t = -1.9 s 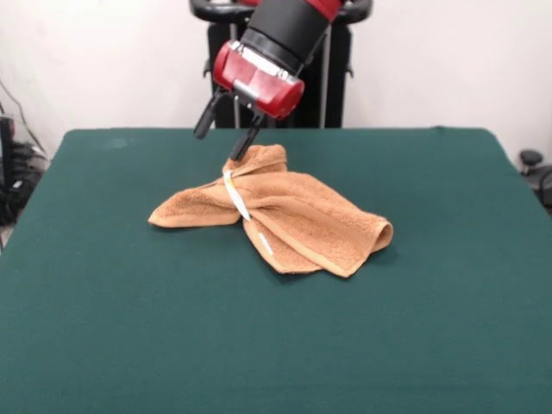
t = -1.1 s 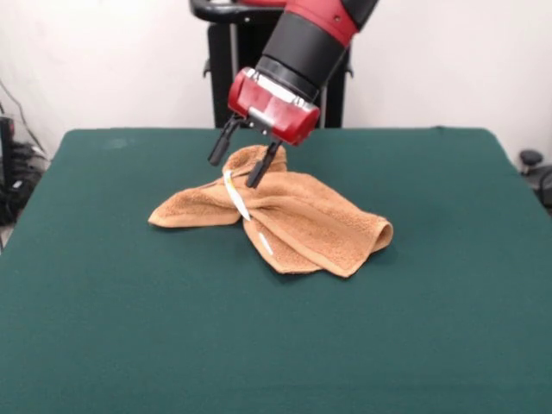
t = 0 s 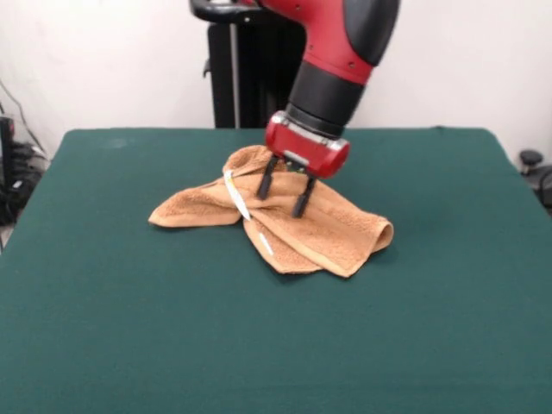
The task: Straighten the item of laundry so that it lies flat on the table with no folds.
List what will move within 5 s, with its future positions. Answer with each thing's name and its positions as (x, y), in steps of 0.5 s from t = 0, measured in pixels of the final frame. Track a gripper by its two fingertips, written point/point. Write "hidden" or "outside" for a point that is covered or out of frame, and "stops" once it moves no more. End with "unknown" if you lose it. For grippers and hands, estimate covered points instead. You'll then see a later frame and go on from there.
orange towel: (281, 213) (283, 213) (279, 212) (281, 212) (282, 212) (280, 212) (279, 212) (278, 212) (276, 212) (272, 211) (268, 210)
gripper: (291, 214)/(266, 200) (316, 204)/(290, 191) (286, 202)/(262, 188) (293, 199)/(268, 185) (292, 199)/(268, 184) (279, 203)/(256, 187) (274, 204)/(252, 187) (271, 205)/(250, 188) (266, 206)/(245, 189) (256, 208)/(236, 191) (251, 212)/(232, 195)

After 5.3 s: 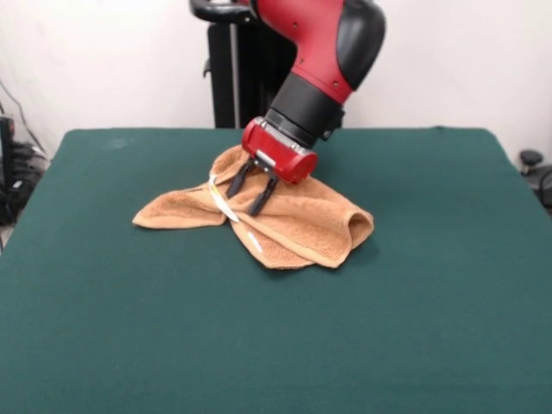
orange towel: (267, 210) (268, 209) (291, 198) (347, 159) (376, 119) (375, 124) (404, 118) (452, 102) (469, 136) (443, 209) (431, 230)
gripper: (247, 211)/(234, 200) (243, 205)/(241, 203) (254, 197)/(252, 195) (331, 132)/(329, 131) (353, 92)/(351, 91) (344, 90)/(343, 89) (357, 103)/(356, 103) (436, 70)/(434, 71) (446, 117)/(444, 117) (406, 205)/(404, 204) (407, 213)/(405, 213)

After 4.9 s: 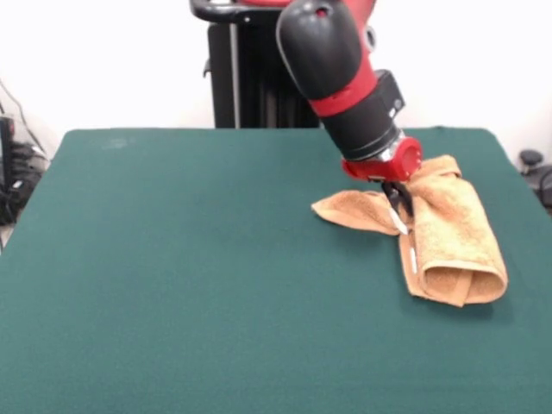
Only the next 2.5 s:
orange towel: (431, 231) (430, 225) (412, 198) (354, 181) (323, 184) (309, 220)
gripper: (408, 214)/(406, 213) (410, 200)/(408, 200) (386, 167)/(383, 167) (333, 146)/(331, 145) (305, 145)/(296, 142) (318, 142)/(289, 131)

